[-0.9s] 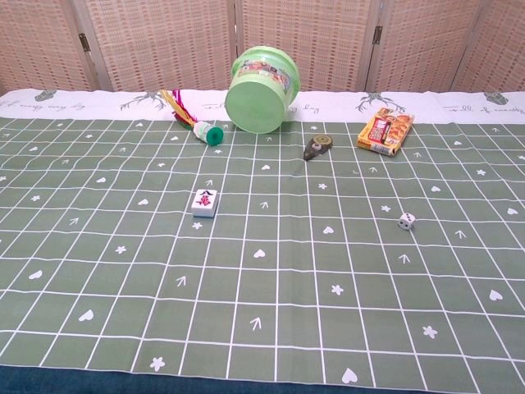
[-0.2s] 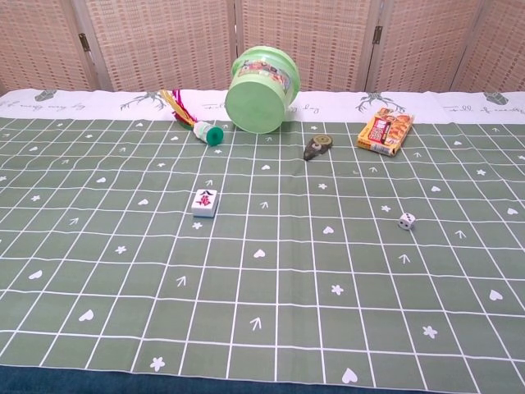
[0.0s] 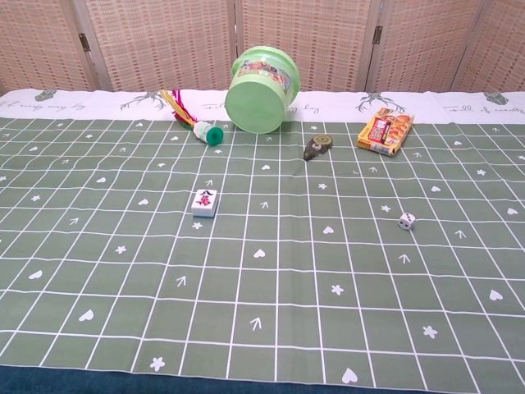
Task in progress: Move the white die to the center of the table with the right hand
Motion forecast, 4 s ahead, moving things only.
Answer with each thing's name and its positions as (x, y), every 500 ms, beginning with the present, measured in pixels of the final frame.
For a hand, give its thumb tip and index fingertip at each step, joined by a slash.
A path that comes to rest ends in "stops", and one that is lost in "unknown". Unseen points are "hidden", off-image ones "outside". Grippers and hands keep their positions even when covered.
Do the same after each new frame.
white die: (407, 221) (407, 221) (407, 221) (407, 221) (407, 221) (415, 215) (392, 196) (341, 187) (314, 186)
robot hand: outside (459, 199)/(427, 164) (428, 221)/(404, 195) (416, 227)/(401, 211) (409, 231)/(399, 218) (414, 223)/(409, 213) (439, 137)/(429, 72) (485, 112)/(466, 28) outside

